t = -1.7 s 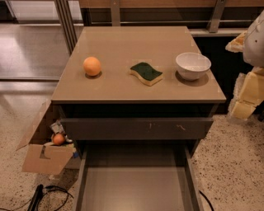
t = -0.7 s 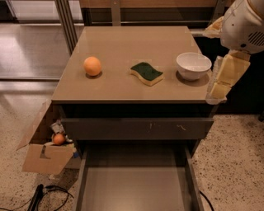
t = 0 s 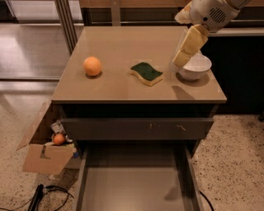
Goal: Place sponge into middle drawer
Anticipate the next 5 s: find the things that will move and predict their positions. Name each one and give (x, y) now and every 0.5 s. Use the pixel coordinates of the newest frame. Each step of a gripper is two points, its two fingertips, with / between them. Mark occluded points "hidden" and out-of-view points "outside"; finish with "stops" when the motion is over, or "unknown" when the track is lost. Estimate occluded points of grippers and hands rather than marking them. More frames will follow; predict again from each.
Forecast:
robot gripper: (173, 70)/(175, 19) (171, 68)/(180, 22) (167, 70)/(181, 27) (162, 75)/(179, 34) (158, 80)/(177, 44) (151, 81)/(170, 47) (145, 83)/(163, 49) (140, 84)/(157, 52) (137, 85)/(155, 55) (136, 85)/(154, 59) (138, 82)/(151, 63)

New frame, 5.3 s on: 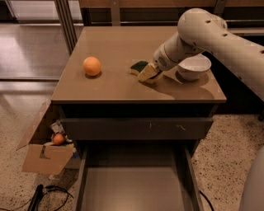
green and yellow sponge: (146, 72) (146, 72) (146, 72) (149, 70) (158, 64) (169, 63) (179, 72) (180, 94) (175, 110) (170, 125) (163, 139)
robot gripper: (140, 80)/(149, 67) (141, 79)/(149, 68) (141, 79)/(148, 68) (144, 77)/(152, 66) (153, 70)/(161, 60) (166, 69)/(173, 58) (177, 78)/(184, 66) (178, 101)/(186, 85) (174, 116)/(182, 101) (169, 132)/(177, 116) (162, 148)/(170, 131)

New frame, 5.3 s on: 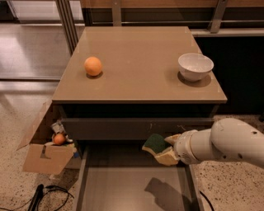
green and yellow sponge: (159, 149) (160, 147) (158, 148) (152, 155) (150, 160) (150, 164) (149, 165) (147, 167) (147, 168) (145, 169) (141, 170)
robot gripper: (157, 158)/(165, 140) (157, 156)/(165, 138) (155, 157)/(163, 139) (150, 164)/(157, 147) (148, 168)/(154, 153) (148, 172)/(154, 157) (147, 173)/(153, 158) (145, 175)/(153, 160) (141, 177)/(149, 163) (140, 177)/(147, 163) (137, 180)/(144, 167)

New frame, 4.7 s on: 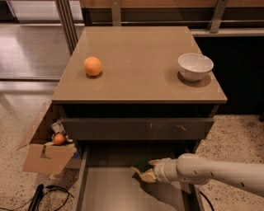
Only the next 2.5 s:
green and yellow sponge: (144, 170) (141, 171) (139, 173) (140, 174) stops
robot gripper: (139, 177)/(146, 164) (137, 180)/(144, 167) (137, 182)/(145, 168) stops

